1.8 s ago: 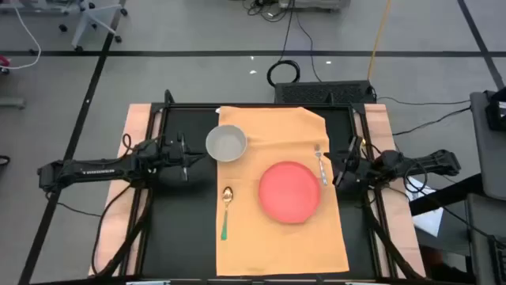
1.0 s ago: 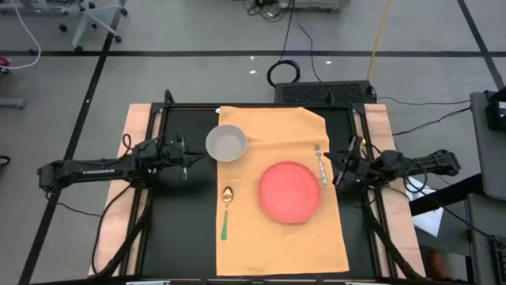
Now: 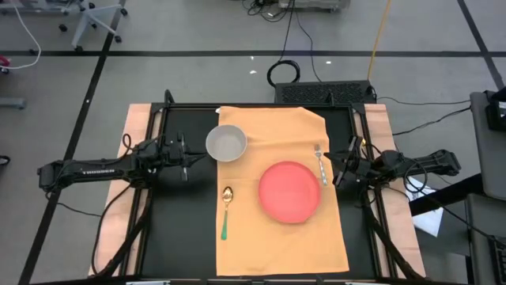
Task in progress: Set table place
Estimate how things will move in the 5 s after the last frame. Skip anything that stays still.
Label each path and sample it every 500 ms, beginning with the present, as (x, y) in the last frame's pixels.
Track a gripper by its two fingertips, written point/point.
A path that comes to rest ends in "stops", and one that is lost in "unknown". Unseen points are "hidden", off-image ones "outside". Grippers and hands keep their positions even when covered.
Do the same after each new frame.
left gripper: (206, 155)/(206, 154) (206, 155)/(206, 154) (206, 155)/(206, 154) (206, 155)/(206, 154) (206, 155)/(206, 154) (204, 150)/(204, 148) (202, 143)/(201, 141) (203, 133)/(202, 132) (217, 133)/(217, 131) (227, 139)/(227, 137) (226, 145)/(227, 141)

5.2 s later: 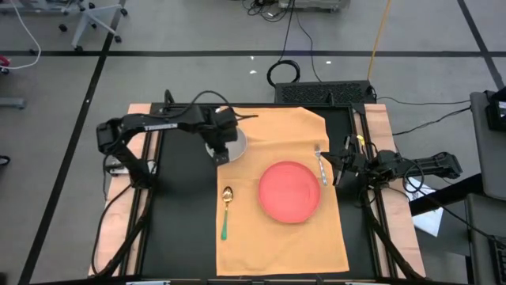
gray bowl: (226, 143) (226, 143) (226, 143) (226, 143) (226, 142) (228, 140) (231, 141) (235, 141) (240, 146) (246, 146) (270, 156)
left gripper: (225, 148)/(226, 142) (224, 151)/(225, 142) (222, 153)/(225, 142) (222, 157)/(225, 144) (222, 157)/(225, 148) (224, 155)/(226, 151) (228, 156)/(228, 152) (231, 157)/(231, 154) (235, 163)/(236, 160) (239, 163)/(240, 160) (261, 172)/(262, 169)

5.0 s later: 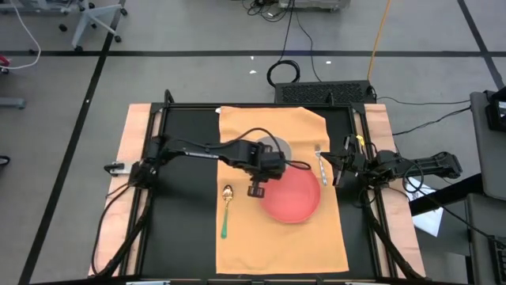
gray bowl: (270, 156) (277, 165) (284, 174) (288, 181) stops
left gripper: (261, 172)/(262, 169) (267, 180)/(267, 177) (272, 188)/(273, 185) (275, 195)/(276, 192) (273, 200)/(274, 197) (273, 199)/(274, 196) (273, 199)/(274, 196) (273, 199)/(274, 196) (273, 200)/(275, 195) (272, 201)/(276, 192) (271, 203)/(276, 191)

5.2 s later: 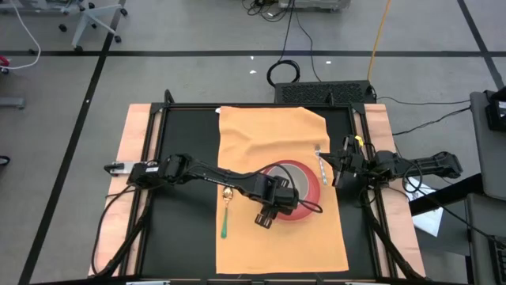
left gripper: (270, 204)/(277, 191) (270, 203)/(276, 189) (269, 202)/(275, 187) (269, 200)/(275, 187) (269, 199)/(274, 186) (266, 191)/(271, 179) (263, 183)/(267, 171) (259, 174)/(262, 164) (250, 162)/(251, 157) (245, 157)/(246, 154) (236, 150)/(236, 147)

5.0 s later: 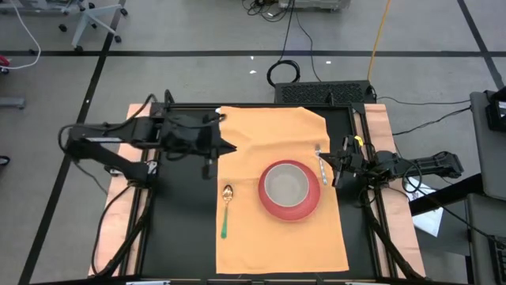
left gripper: (236, 150)/(236, 147) (224, 149)/(224, 146) (224, 155)/(224, 152) (221, 154)/(221, 151) (217, 151)/(217, 148) (217, 154)/(217, 152) (208, 155)/(208, 153) (198, 156)/(198, 153) (196, 159)/(196, 157) (198, 168)/(198, 166) (201, 174)/(201, 171)

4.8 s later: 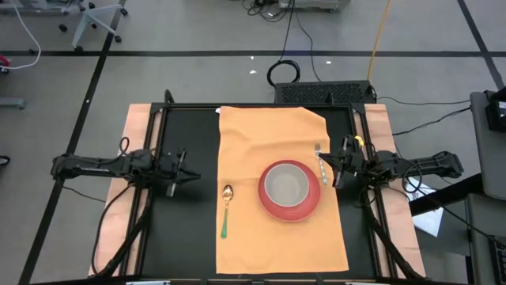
left gripper: (201, 177)/(201, 175) (202, 168)/(202, 166) (199, 158)/(199, 155) (201, 155)/(200, 153) stops
right gripper: (319, 155)/(319, 153) (322, 152)/(323, 149) (324, 146)/(325, 144) (322, 136)/(323, 133) (321, 128)/(322, 126) (316, 141)/(316, 139) (320, 140)/(320, 137) (323, 143)/(323, 141) (324, 148)/(324, 146) (325, 153)/(325, 150) (325, 153)/(325, 150)

